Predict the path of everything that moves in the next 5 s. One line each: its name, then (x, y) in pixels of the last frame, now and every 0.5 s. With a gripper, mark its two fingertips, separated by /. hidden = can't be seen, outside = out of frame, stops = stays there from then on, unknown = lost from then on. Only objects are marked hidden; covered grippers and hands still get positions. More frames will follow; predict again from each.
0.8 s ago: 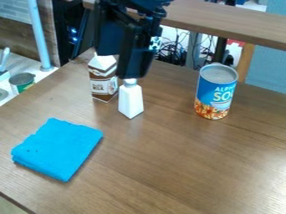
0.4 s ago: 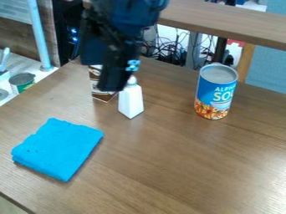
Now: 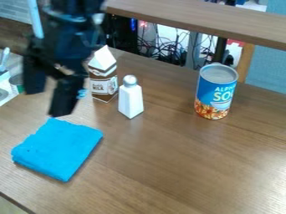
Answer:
blue folded cloth: (58, 149) (58, 149) (58, 149) (72, 155) (86, 162) (100, 168) (125, 180) (147, 191) stops
black robot gripper: (35, 92)/(59, 115) (21, 111)/(44, 131) (30, 122)/(53, 139) (49, 133)/(72, 151) (68, 145)/(90, 163) (86, 157)/(109, 175) (132, 180)/(163, 196) (173, 200)/(213, 212) (140, 162)/(173, 197) (99, 168)/(124, 195) (97, 183)/(121, 207)

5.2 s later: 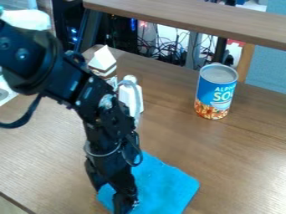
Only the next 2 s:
blue folded cloth: (148, 191) (182, 190) (203, 184) (223, 178) (244, 172)
black robot gripper: (101, 190)/(124, 212) (135, 185)/(159, 211) (155, 178)/(180, 203) (175, 172)/(200, 195) (195, 165)/(221, 187)

